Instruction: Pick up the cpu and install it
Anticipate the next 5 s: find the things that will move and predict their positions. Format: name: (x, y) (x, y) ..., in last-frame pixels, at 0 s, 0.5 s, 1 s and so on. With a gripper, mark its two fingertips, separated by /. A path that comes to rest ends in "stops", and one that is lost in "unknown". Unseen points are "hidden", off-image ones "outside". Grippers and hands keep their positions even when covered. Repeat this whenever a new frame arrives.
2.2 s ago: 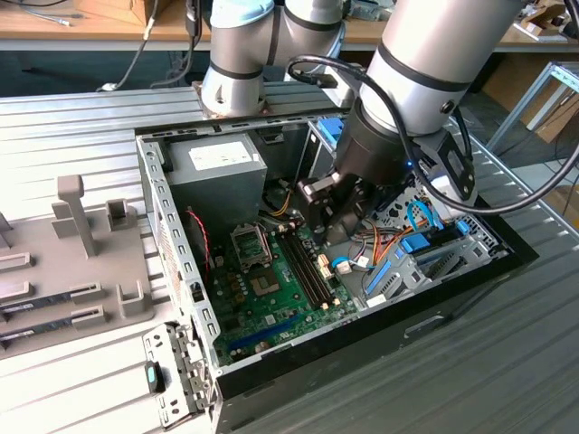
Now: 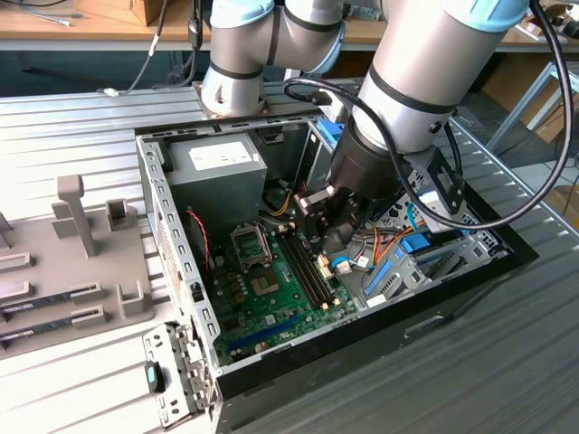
small square CPU chip: (325, 247) (324, 249) (323, 251) (322, 253) (321, 254) (320, 256) (320, 257) (319, 258) (317, 256) (315, 251) (312, 245)
gripper: (340, 239)/(315, 246) (339, 241)/(315, 248) (338, 242)/(314, 250) (338, 244)/(313, 252) (337, 246)/(312, 253) (336, 248)/(311, 255) (335, 249)/(311, 256) (334, 250)/(310, 258) (332, 247)/(307, 254) (329, 242)/(305, 249) (326, 238)/(303, 245)

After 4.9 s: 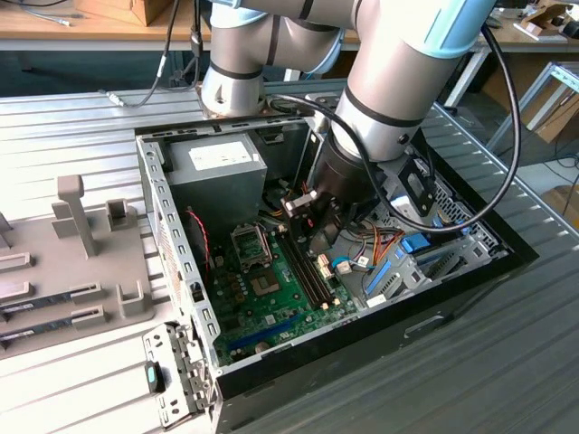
small square CPU chip: (313, 246) (310, 242) (309, 241) (308, 239) (307, 238) (307, 238) (307, 237) (307, 236) (305, 236) (296, 238) (291, 240)
gripper: (327, 239)/(303, 246) (325, 235)/(301, 242) (323, 233)/(300, 240) (323, 233)/(299, 239) (322, 231)/(298, 238) (321, 231)/(298, 237) (321, 230)/(298, 237) (321, 230)/(297, 236) (321, 230)/(297, 236) (307, 229)/(284, 236) (303, 232)/(280, 239)

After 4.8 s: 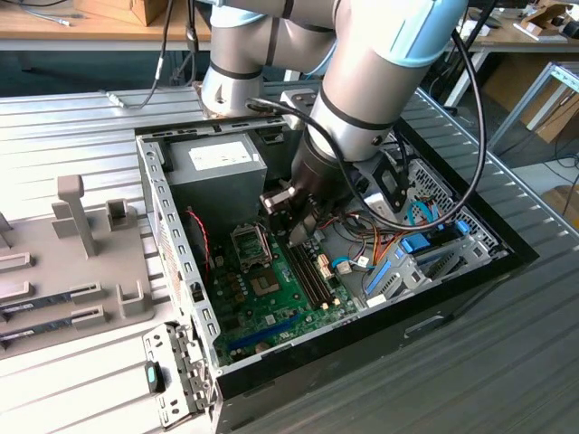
small square CPU chip: (293, 239) (288, 242) (282, 247) (277, 250) (271, 259) (268, 265) (266, 269) (266, 273) (265, 276) (265, 279) (264, 282)
gripper: (305, 230)/(282, 238) (300, 234)/(277, 242) (296, 239)/(272, 246) (290, 244)/(266, 251) (284, 250)/(260, 257) (283, 258)/(259, 264) (280, 263)/(256, 270) (279, 268)/(255, 274) (279, 272)/(255, 278) (279, 275)/(255, 282) (277, 277)/(254, 284)

